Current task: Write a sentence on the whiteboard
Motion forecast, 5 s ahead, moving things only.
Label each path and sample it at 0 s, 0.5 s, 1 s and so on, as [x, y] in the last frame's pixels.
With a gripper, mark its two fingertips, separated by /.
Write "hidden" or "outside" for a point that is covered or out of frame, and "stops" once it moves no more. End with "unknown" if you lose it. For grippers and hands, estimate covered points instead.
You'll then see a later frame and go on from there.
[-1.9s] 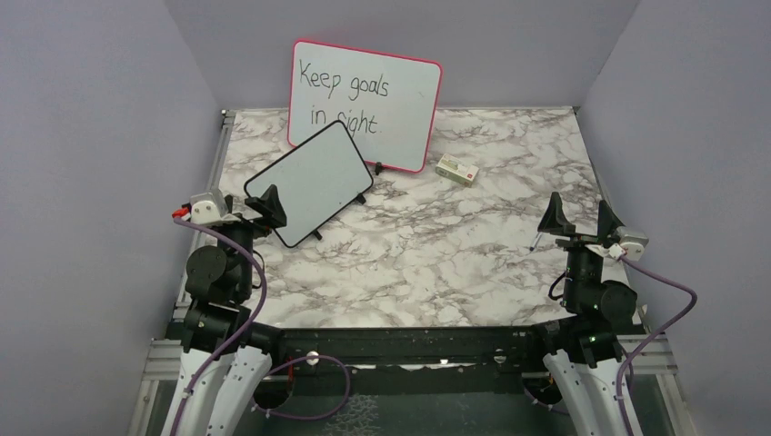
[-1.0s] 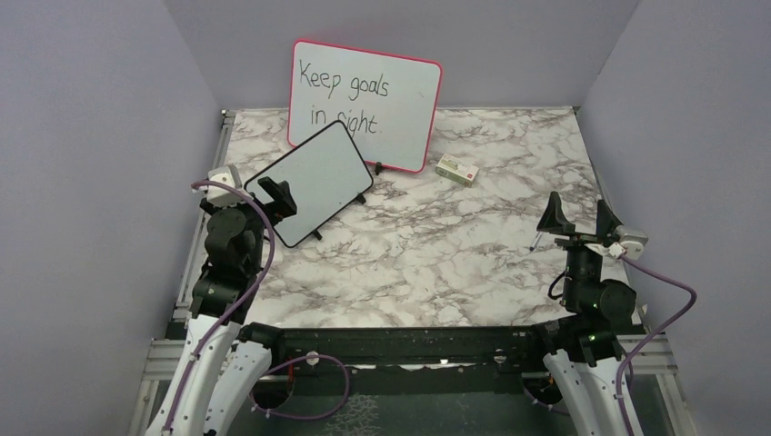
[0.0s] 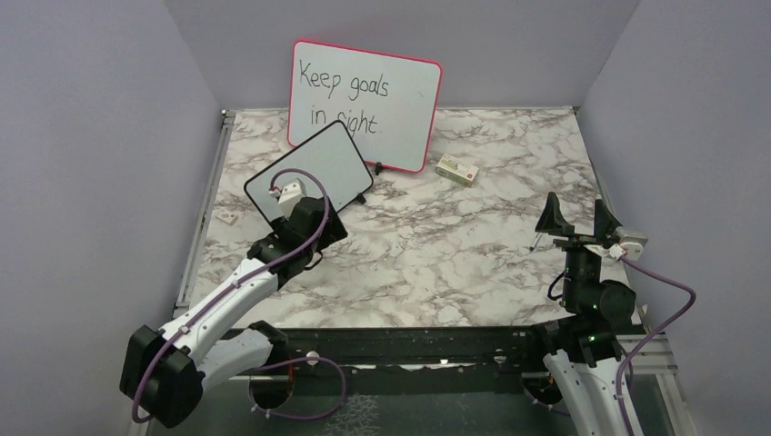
black-framed whiteboard: [311, 183] [311, 183] [311, 183] [316, 183] [355, 193] [391, 199] [398, 195] stops
robot's left gripper: [307, 237]/[338, 223] [306, 247]/[329, 235] [311, 238]/[326, 230] [317, 233]/[320, 231] [339, 242]/[342, 241] [377, 252]/[380, 251] [389, 249]/[393, 248] [386, 241]/[389, 240] [375, 242]/[392, 237] [361, 235]/[396, 228] [338, 209]/[376, 212]
robot's right gripper: [553, 191]/[598, 197] [552, 193]/[596, 198] [550, 193]/[594, 198] [549, 194]/[593, 198] [550, 195]/[594, 198] [551, 195]/[596, 199] [553, 196]/[597, 200] [553, 197]/[597, 200] [553, 196]/[597, 200] [546, 188]/[588, 194] [529, 183]/[567, 195]

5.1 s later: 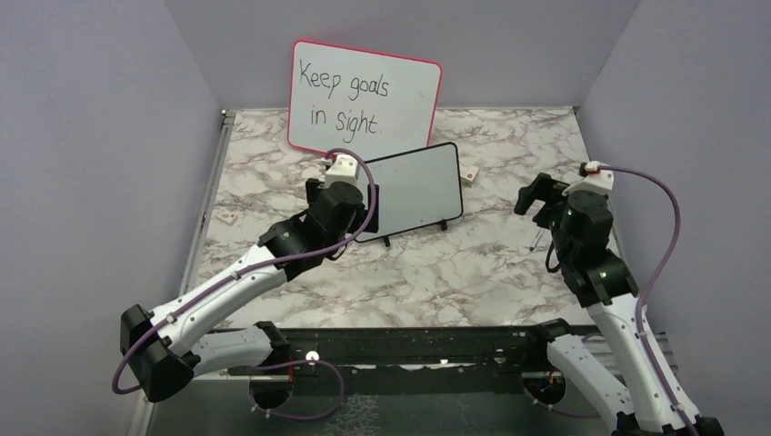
white marker pen: [540, 234] [540, 234] [540, 234] [540, 234] [539, 232] [535, 224] [515, 208] [469, 207] [432, 217] [420, 224] [408, 230]
blue marker cap: hidden hidden hidden hidden hidden hidden [519, 189] [463, 184] [415, 198] [400, 208] [386, 218]
robot's left gripper: [333, 203]/[372, 207] [296, 193]/[337, 194] [279, 194]/[320, 193] [280, 194]/[322, 193] [286, 194]/[326, 196] [300, 196]/[338, 203] [320, 202]/[355, 214] [339, 204]/[371, 214] [358, 206]/[386, 213] [376, 206]/[391, 209] [387, 210]/[393, 212]
robot's right gripper: [524, 188]/[562, 200] [522, 210]/[559, 224] [541, 228]/[565, 244] [537, 232]/[549, 241] [537, 235]/[543, 238] [536, 233]/[536, 234] [509, 210]/[510, 211] [469, 213]/[470, 213] [427, 224]/[427, 223] [412, 231]/[413, 231] [410, 232]/[410, 231]

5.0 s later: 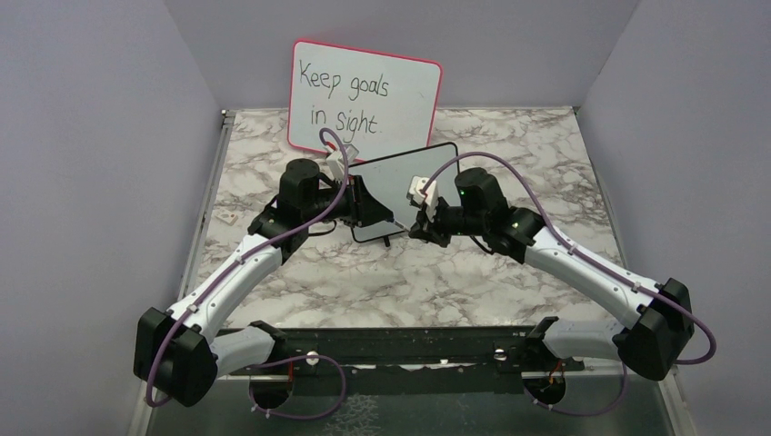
white marker pen: [408, 230] [404, 232] [401, 234] [398, 223] [399, 214] [401, 211] [402, 211] stops
robot's left gripper: [388, 211]/[393, 212] [388, 214]/[389, 214] [374, 218]/[376, 218] [369, 212]/[370, 212] [369, 206]/[370, 206] [371, 202]/[371, 202] [373, 203]/[373, 203] [373, 204]/[373, 204] stops
robot's right gripper: [410, 232]/[410, 231] [408, 235]/[409, 232] [401, 231]/[410, 215] [404, 223]/[409, 210] [402, 221]/[402, 213] [402, 219]/[401, 213] stops

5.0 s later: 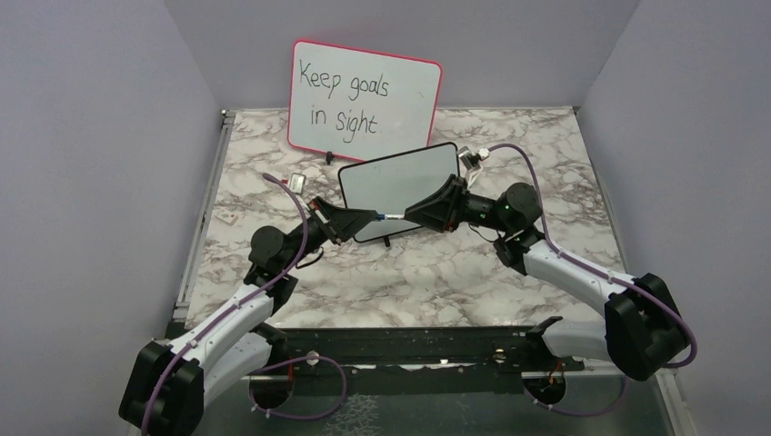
white marker pen: [404, 217] [405, 217] [405, 220] [407, 220] [417, 218] [435, 212] [451, 206] stops
blue marker cap: [377, 217] [378, 216] [378, 218] [368, 213] [367, 217] [372, 230] hidden hidden hidden [387, 293] [387, 293]
robot's left gripper: [375, 210]/[375, 210] [377, 208]/[377, 208] [377, 207]/[377, 207] [367, 207]/[367, 207] [365, 212]/[366, 212] [379, 229]/[380, 229] [393, 258]/[395, 259] [393, 265]/[395, 265] [387, 269]/[391, 269] [366, 256]/[393, 257] [336, 204]/[367, 205]
robot's right gripper: [405, 215]/[405, 211] [404, 218]/[404, 214] [404, 219]/[404, 217] [412, 221]/[412, 219] [424, 219]/[425, 217] [443, 209]/[445, 207] [451, 206]/[453, 204] stops

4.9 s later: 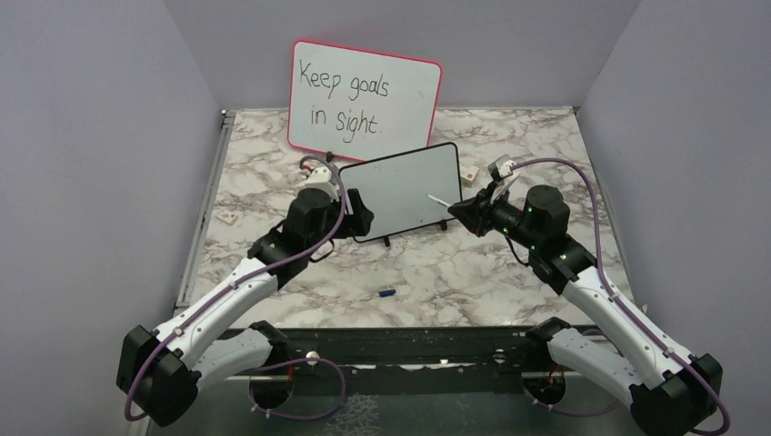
white marker pen: [451, 206] [449, 202] [447, 200] [444, 199] [442, 199] [436, 200] [426, 204] [413, 216] [404, 220] [397, 218] [382, 222]
robot's left gripper: [343, 214]/[373, 215] [322, 173]/[350, 176] [334, 167]/[348, 167] [350, 162]/[355, 162] [357, 167]/[358, 167] [356, 182]/[357, 183] [353, 191]/[355, 192] stops
robot's right gripper: [451, 207]/[453, 205] [450, 202]/[452, 200] [445, 198]/[447, 196] [443, 198]/[446, 196] [441, 200]/[443, 198] [437, 200]/[439, 198] [422, 208]/[425, 205] [410, 217]/[412, 214] [400, 218]/[403, 215] [393, 216]/[396, 213] [379, 219]/[381, 215]

